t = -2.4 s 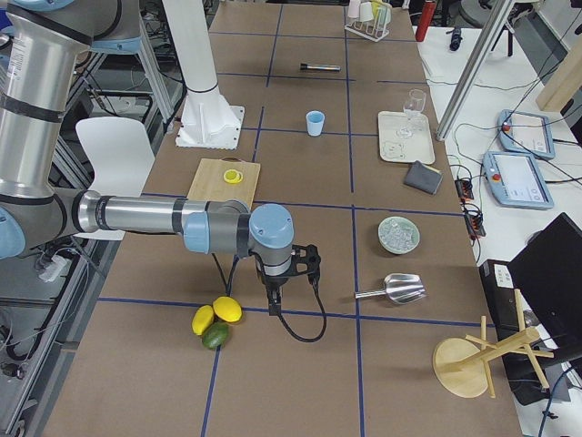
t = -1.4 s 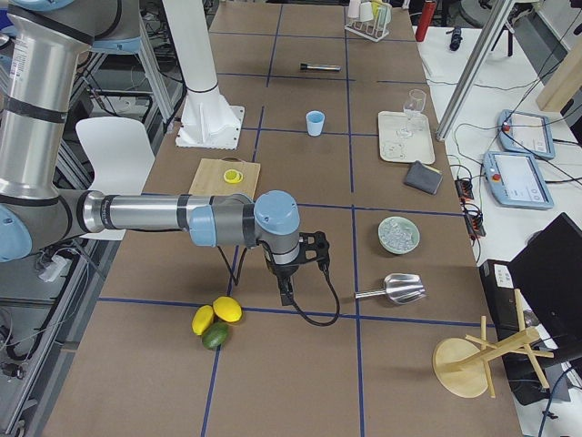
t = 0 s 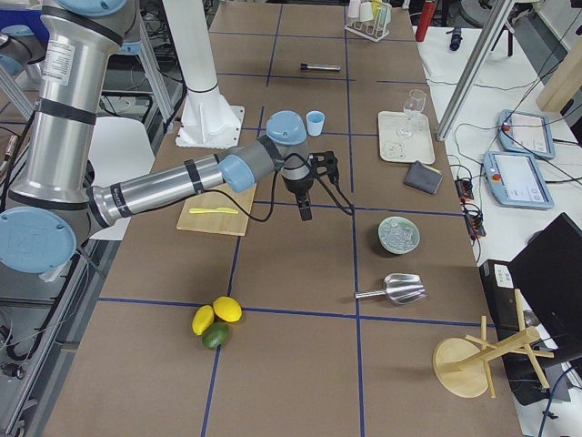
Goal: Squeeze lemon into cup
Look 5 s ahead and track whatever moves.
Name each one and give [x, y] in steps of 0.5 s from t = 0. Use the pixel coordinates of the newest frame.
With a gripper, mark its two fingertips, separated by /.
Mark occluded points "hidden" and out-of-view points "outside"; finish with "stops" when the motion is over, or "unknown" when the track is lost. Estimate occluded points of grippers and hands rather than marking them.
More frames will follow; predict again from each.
robot's right gripper: [303, 193]/[307, 219] [280, 163]/[281, 185] [259, 158]/[256, 177] [243, 159]/[240, 177] [240, 163]/[238, 180] [238, 168]/[235, 185] stops

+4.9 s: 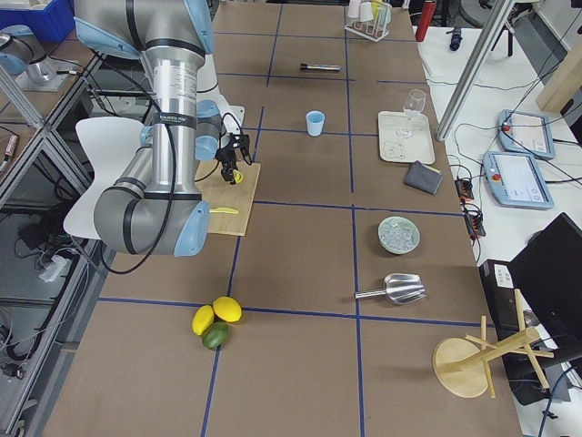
yellow lemon slice: [234, 176] [237, 169] [240, 161] [247, 152] [265, 135] [283, 117] [302, 109] [316, 105] [317, 109] hidden hidden
yellow lemon slice: [234, 177] [237, 170] [240, 163] [243, 156] [243, 151] [244, 145] hidden hidden hidden hidden hidden
robot's right gripper: [236, 172]/[234, 184] [236, 169]/[235, 180] [240, 157]/[239, 165] [248, 151]/[247, 155] [263, 132]/[262, 134] [285, 115]/[285, 117] [310, 103]/[310, 105] [320, 104]/[319, 106] [320, 105]/[319, 110] [320, 98]/[317, 111] [322, 97]/[320, 110]

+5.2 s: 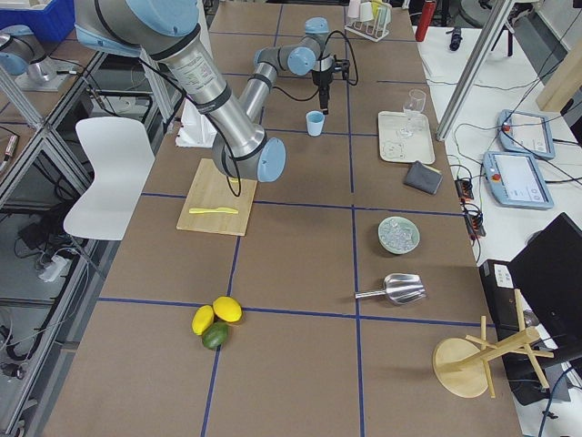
robot's left gripper: outside outside outside outside/[349, 6] [356, 24]/[347, 30] [336, 48]/[331, 55] [326, 62]/[325, 67] [325, 64]/[324, 70] [329, 68]/[328, 74] [331, 69]/[330, 72] [334, 65]/[334, 68]
robot's right gripper: [326, 101]/[325, 114] [341, 130]/[345, 144] [346, 190]/[357, 209] [329, 255]/[340, 283] [321, 269]/[326, 300] [318, 271]/[322, 303] stops

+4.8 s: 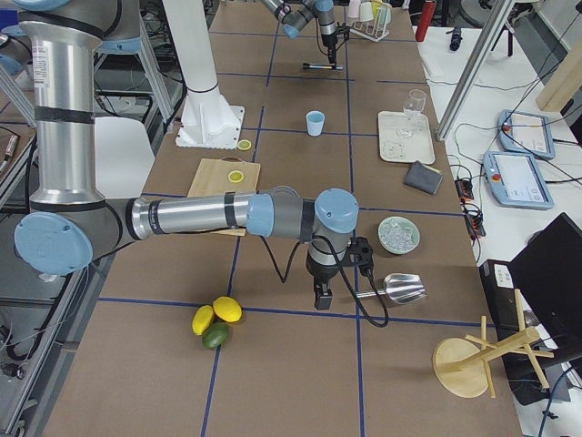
steel muddler with black tip: [323, 66] [329, 58] [336, 50] [341, 46] [340, 55] [338, 64] [337, 73] [333, 85] [330, 91] [328, 98] [326, 101]
robot's left gripper: [332, 68]/[332, 71] [338, 60]/[337, 62] [345, 48]/[344, 50] [354, 40]/[351, 40] [355, 27]/[351, 26] [348, 44]/[343, 42] [344, 64]/[339, 64] [340, 75]/[335, 76] [338, 82]/[334, 83] [334, 89]/[330, 90] [334, 96]/[330, 97]
robot's right gripper: [314, 273]/[318, 305] [315, 273]/[319, 305] [315, 273]/[319, 305] [314, 274]/[318, 306] [313, 277]/[316, 308] [310, 280]/[313, 313] [309, 283]/[311, 316] stops

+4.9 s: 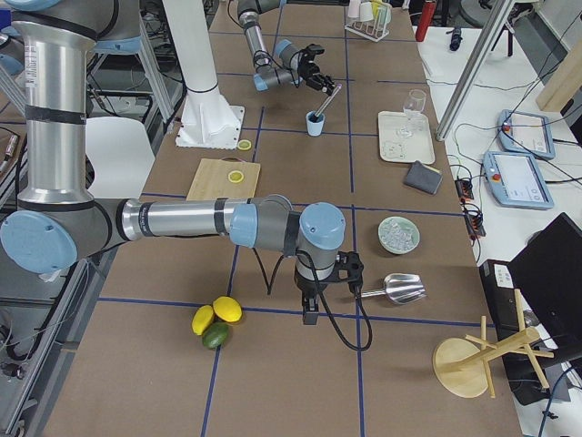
steel muddler with black tip: [326, 103] [327, 95] [329, 87] [342, 80] [349, 74] [343, 69] [336, 64] [331, 61] stops
robot's left gripper: [334, 94]/[330, 95] [334, 95]/[330, 97] [336, 78]/[331, 79] [351, 66]/[347, 68] [363, 70]/[359, 74] [361, 70]/[358, 74] [350, 65]/[349, 69] [340, 61]/[339, 64] [336, 61]/[336, 65] [335, 61]/[335, 66] [338, 53]/[336, 66]

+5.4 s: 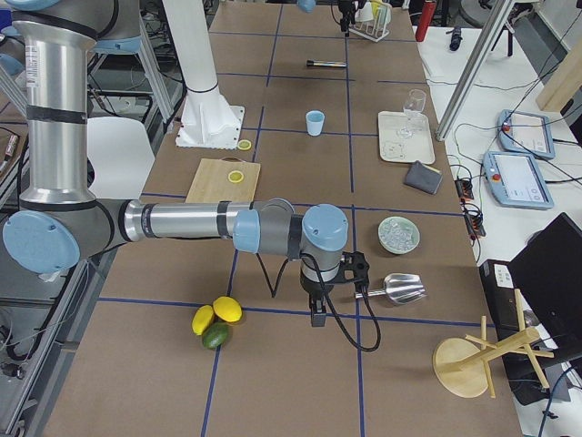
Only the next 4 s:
robot's left gripper: [351, 22]/[345, 33] outside outside outside outside outside stops

